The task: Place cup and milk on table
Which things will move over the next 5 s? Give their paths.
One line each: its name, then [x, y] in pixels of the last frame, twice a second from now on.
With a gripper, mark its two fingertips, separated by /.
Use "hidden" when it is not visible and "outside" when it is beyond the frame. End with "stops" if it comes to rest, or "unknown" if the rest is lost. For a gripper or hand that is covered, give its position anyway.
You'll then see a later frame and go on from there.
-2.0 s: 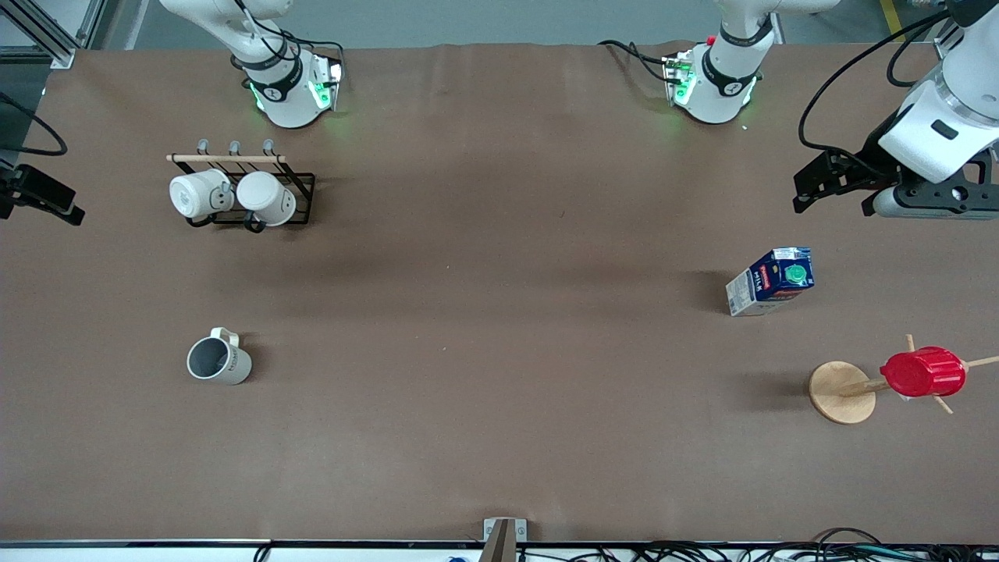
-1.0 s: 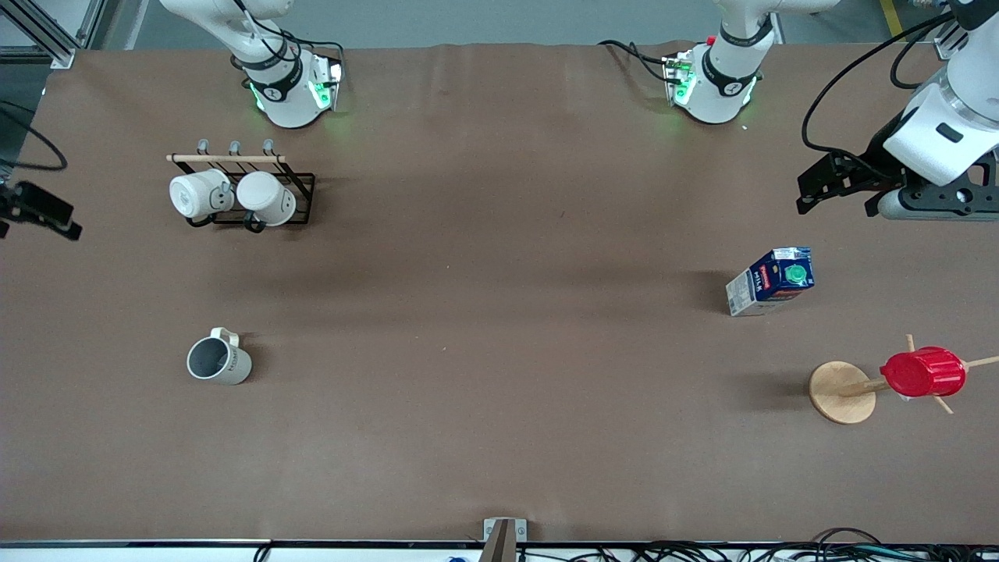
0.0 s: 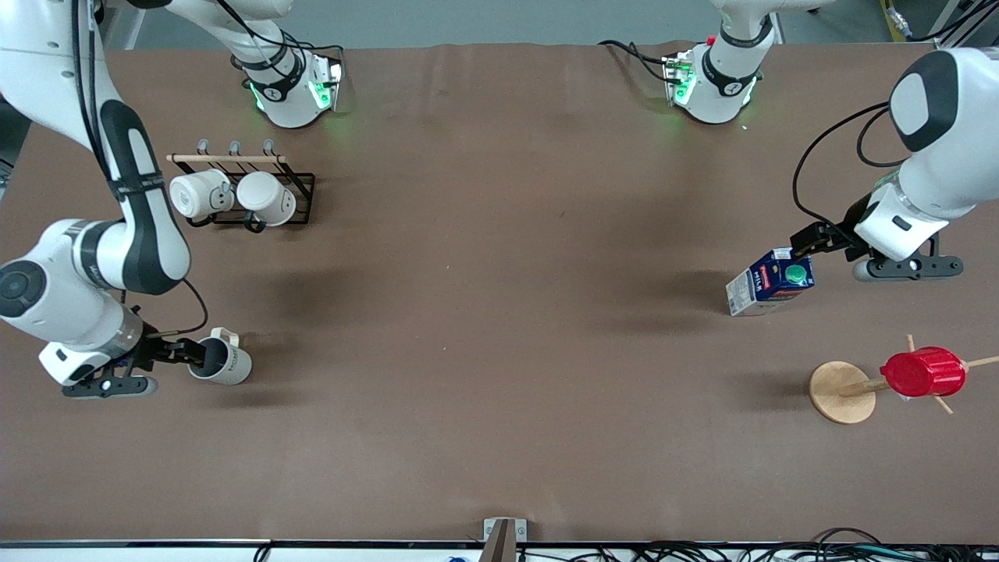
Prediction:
grey mug: [219, 357] [219, 357] [219, 357] [219, 363] [328, 336] [437, 309] [488, 298] [496, 295] stops
blue and white milk carton: [770, 283] [770, 283] [770, 283] [770, 283] [770, 283] [770, 283] [770, 283] [770, 283] [769, 283] [768, 281] [715, 283]
robot's left gripper: [794, 258]/[844, 257] [784, 266]/[832, 265] [776, 269]/[822, 268] [769, 276]/[813, 274] [766, 282]/[810, 281] [767, 284]/[811, 283] [766, 285]/[811, 283] [771, 288]/[810, 287] [774, 291]/[809, 290] [780, 286]/[817, 286] [730, 289]/[768, 292]
robot's right gripper: [153, 366]/[200, 363] [172, 366]/[214, 362] [193, 368]/[206, 367] [194, 370]/[196, 370] [263, 351]/[265, 350] [417, 315]/[420, 315] [469, 300]/[472, 300] [479, 297]/[481, 296] [480, 298]/[484, 297] [466, 302]/[499, 300] [332, 314]/[384, 327]

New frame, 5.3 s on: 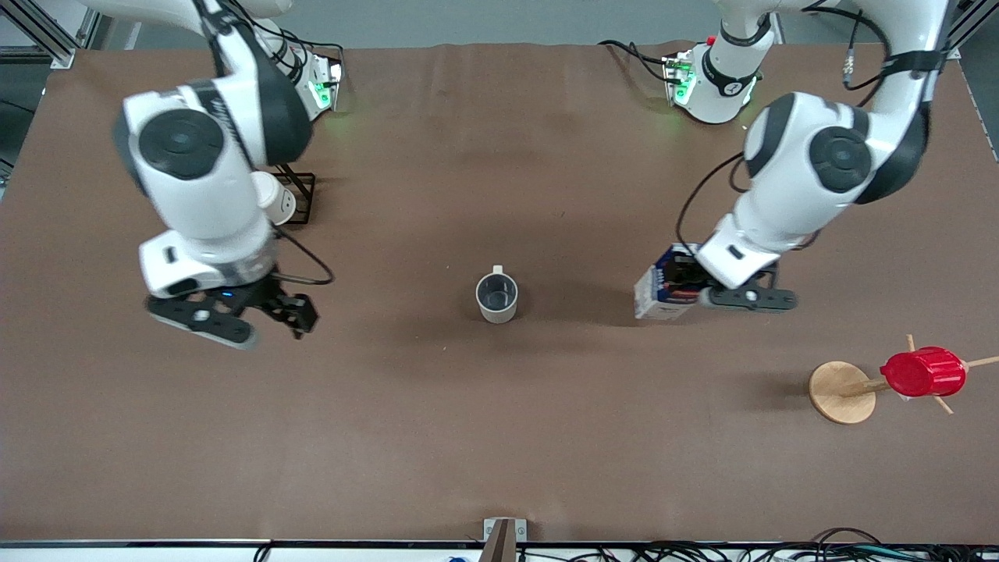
blue and white milk carton: [668, 284] [596, 283] [570, 284] [557, 286] stops
robot's left gripper: [672, 287]/[710, 290] [591, 280]/[629, 281] [539, 284]/[575, 283] [537, 289]/[573, 289] [530, 291]/[577, 291] [577, 276]/[630, 274] [659, 249]/[715, 251] [767, 225]/[827, 233] [815, 208]/[883, 217] [800, 215]/[865, 220] [790, 214]/[854, 218]
robot's right gripper: [243, 313]/[299, 332] [115, 279]/[173, 297] [19, 215]/[83, 223] [8, 205]/[74, 209] [13, 205]/[78, 209] [14, 205]/[80, 209] stops

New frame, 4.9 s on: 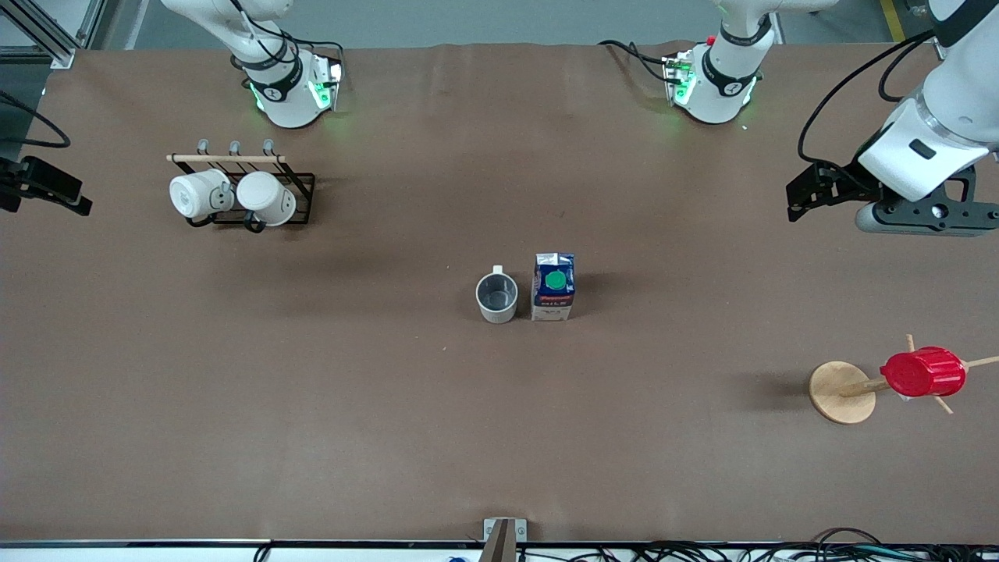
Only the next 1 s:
robot's left gripper: [792, 216]/[856, 220] [781, 203]/[842, 207] [777, 203]/[839, 208]

